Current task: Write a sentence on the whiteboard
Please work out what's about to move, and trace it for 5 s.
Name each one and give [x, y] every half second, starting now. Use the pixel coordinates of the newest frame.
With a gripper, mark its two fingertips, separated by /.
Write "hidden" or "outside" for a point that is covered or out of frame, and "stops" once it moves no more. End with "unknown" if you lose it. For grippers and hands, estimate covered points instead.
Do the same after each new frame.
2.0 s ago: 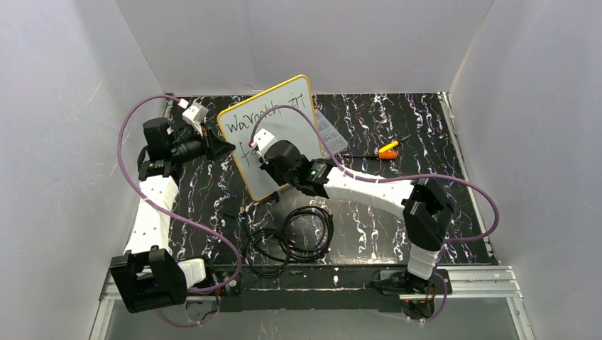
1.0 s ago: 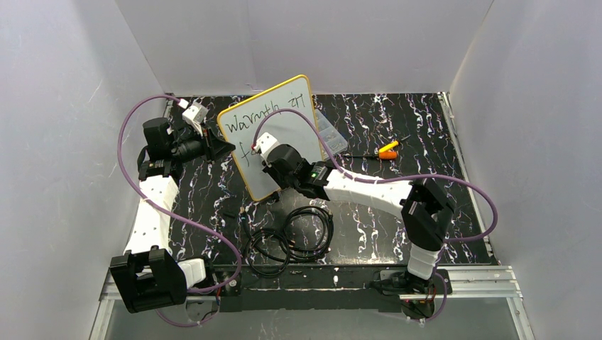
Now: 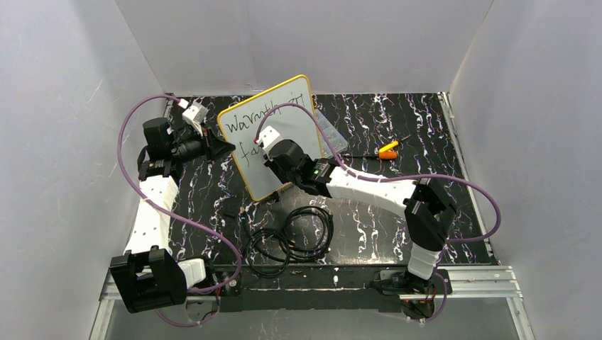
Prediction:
robot's right gripper: [277, 166]/[279, 164] [278, 172]/[280, 170] [277, 169]/[279, 167] [279, 164]/[281, 163] [282, 172]/[284, 170] [279, 159]/[281, 157] [286, 164]/[288, 163] [289, 171]/[291, 170] [291, 164]/[293, 162] stops

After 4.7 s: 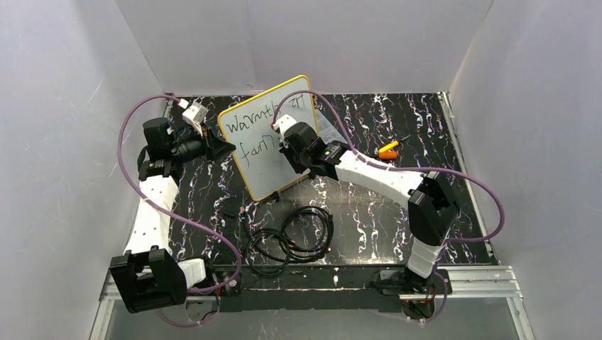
robot's right gripper: [292, 162]/[294, 160] [292, 164]/[294, 162] [293, 166]/[295, 165] [291, 157]/[293, 156] [292, 157]/[294, 155] [293, 148]/[295, 146] [296, 162]/[298, 160] [299, 164]/[302, 163] [299, 154]/[301, 153] stops

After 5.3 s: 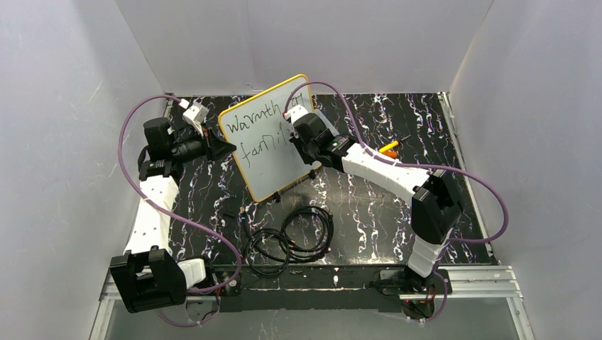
robot's left gripper: [235, 145]/[236, 146] [235, 145]/[236, 146] [235, 145]/[236, 146] [235, 145]/[236, 146] [233, 145]/[238, 148] [217, 141]/[238, 149] [209, 137]/[234, 142] [267, 164]/[285, 169] [284, 171]/[296, 172] [296, 173]/[298, 173] [297, 163]/[298, 163]
robot's right gripper: [304, 152]/[306, 151] [304, 149]/[306, 148] [302, 155]/[304, 154] [300, 168]/[302, 166] [310, 162]/[312, 161] [321, 172]/[323, 171] [316, 187]/[318, 186] [300, 185]/[302, 183] [288, 196]/[289, 194] [289, 189]/[291, 187] [294, 189]/[307, 177]

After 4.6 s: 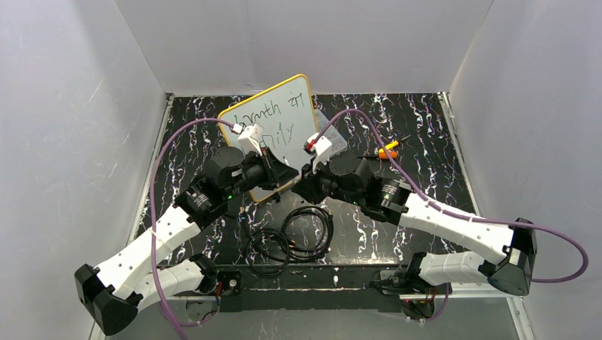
white marker pen: [289, 169] [293, 169] [297, 168] [297, 167] [296, 158] [301, 155] [296, 161] [280, 168] [270, 172] stops
robot's left gripper: [297, 172]/[299, 172] [293, 158]/[295, 157] [291, 154]/[291, 153] [291, 154]/[292, 153] [290, 155]/[292, 152] [266, 154]/[284, 151] [218, 152]/[243, 152] [230, 150]/[243, 152] [228, 152]/[237, 153] stops
robot's right gripper: [291, 188]/[294, 185] [292, 188]/[304, 177] [288, 175]/[298, 164] [287, 170]/[294, 162] [292, 162]/[293, 160] [312, 162]/[314, 161] [302, 168]/[304, 167] [288, 175]/[289, 173] [275, 174]/[276, 172] stops

